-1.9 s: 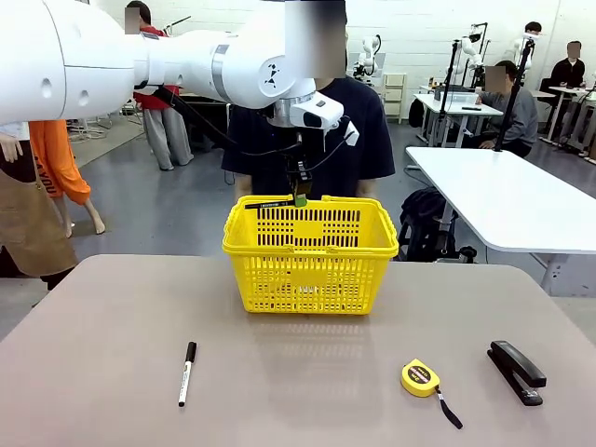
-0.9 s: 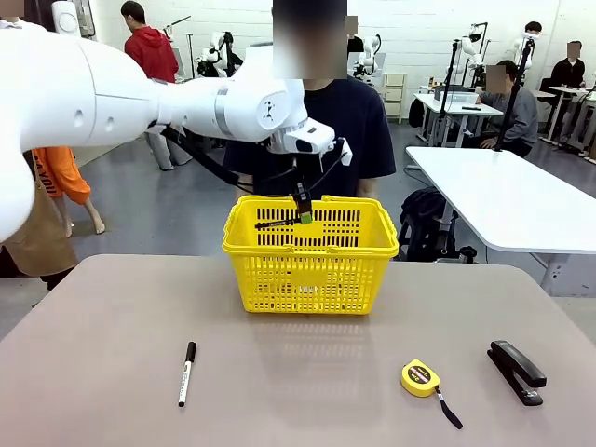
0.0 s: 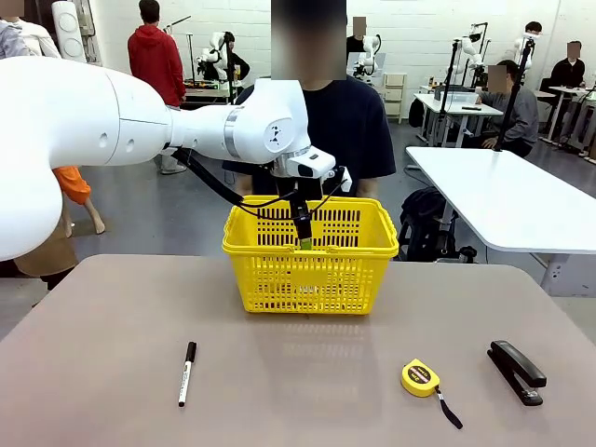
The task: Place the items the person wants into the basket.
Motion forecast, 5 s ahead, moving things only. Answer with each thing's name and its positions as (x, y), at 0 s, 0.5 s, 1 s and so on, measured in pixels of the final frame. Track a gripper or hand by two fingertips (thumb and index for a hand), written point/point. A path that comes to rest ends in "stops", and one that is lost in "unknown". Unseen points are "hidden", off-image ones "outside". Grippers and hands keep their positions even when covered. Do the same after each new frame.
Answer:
black pen: (283, 250) (284, 270) (285, 290) (286, 298) stops
robot's left gripper: (307, 249)/(303, 236) (308, 239)/(303, 221) (265, 148)/(260, 128) (95, 185)/(95, 159) (72, 223)/(72, 190) (73, 216)/(74, 184) outside outside outside stops

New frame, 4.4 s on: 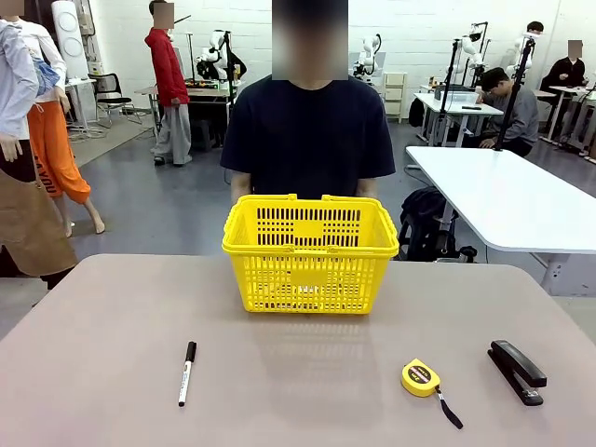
human hand on the left: outside outside (217, 210)/(209, 224) (215, 285)/(202, 318) (205, 287)/(190, 320) (204, 286)/(189, 320) (202, 281)/(186, 314) (207, 278)/(191, 311) (209, 275)/(193, 307) (211, 273)/(195, 303) (211, 271)/(196, 303)
robot's left gripper: outside outside outside outside outside (46, 166)/(63, 138) (155, 263)/(135, 230) (160, 282)/(137, 251) (161, 289)/(138, 257) (201, 324)/(152, 311) (207, 344)/(158, 341)

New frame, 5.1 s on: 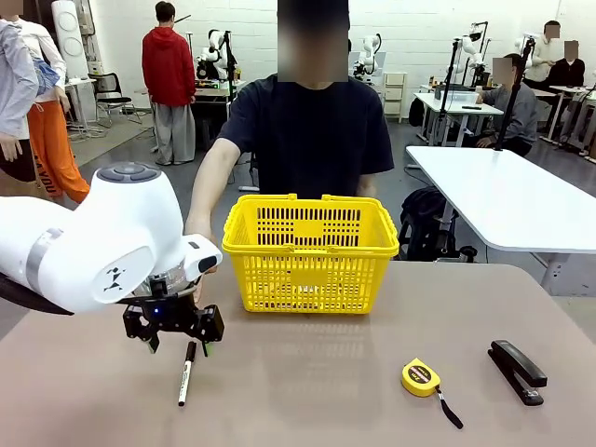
white marker with black cap: (187, 373) (187, 373) (187, 373) (187, 373) (183, 367) (164, 336) (145, 304) (118, 268) (113, 262) (174, 214) (250, 154)
human hand on the left: (211, 271)/(196, 304) (211, 268)/(194, 303) (211, 268)/(193, 303) (211, 269)/(193, 303) (213, 267)/(196, 298) (219, 252)/(207, 274) (226, 238)/(218, 251) outside outside outside outside
robot's left gripper: (207, 350)/(158, 347) (202, 363)/(154, 362) (202, 367)/(154, 368) (184, 373)/(175, 374) (181, 376)/(180, 376) (184, 375)/(178, 375) (174, 322)/(167, 321) (119, 264)/(112, 262) (117, 264)/(110, 262) (137, 245)/(131, 243) (254, 158)/(252, 154)

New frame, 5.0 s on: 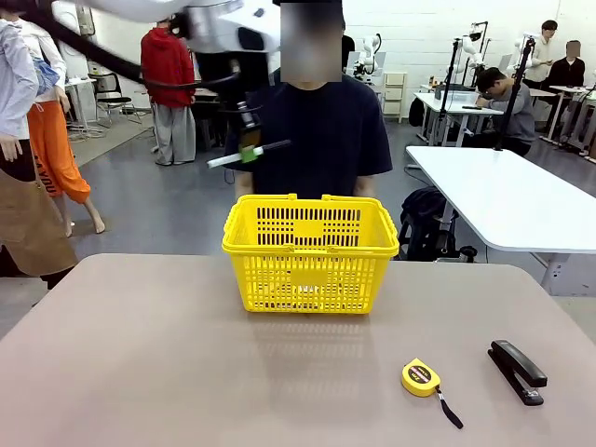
white marker with black cap: (250, 154) (266, 160) (283, 166) (291, 182) (287, 213) (284, 242) (285, 264) (285, 286) (286, 304) stops
robot's left gripper: (254, 158)/(252, 154) (295, 163)/(296, 160) (296, 161)/(296, 158) (280, 199)/(280, 197) (285, 223)/(286, 220) (281, 243)/(281, 241) (276, 246)/(279, 233) (276, 244)/(280, 230) (277, 202)/(282, 182) (163, 104)/(167, 82) (71, 187)/(77, 155)

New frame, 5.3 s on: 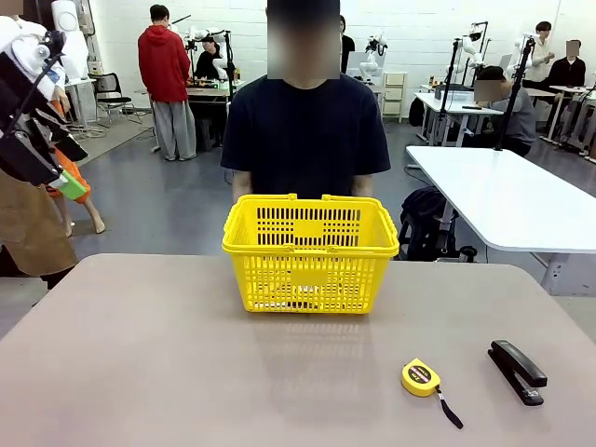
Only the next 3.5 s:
robot's left gripper: (78, 194)/(82, 161) (73, 195)/(78, 162) (19, 125)/(35, 104) outside outside outside outside outside

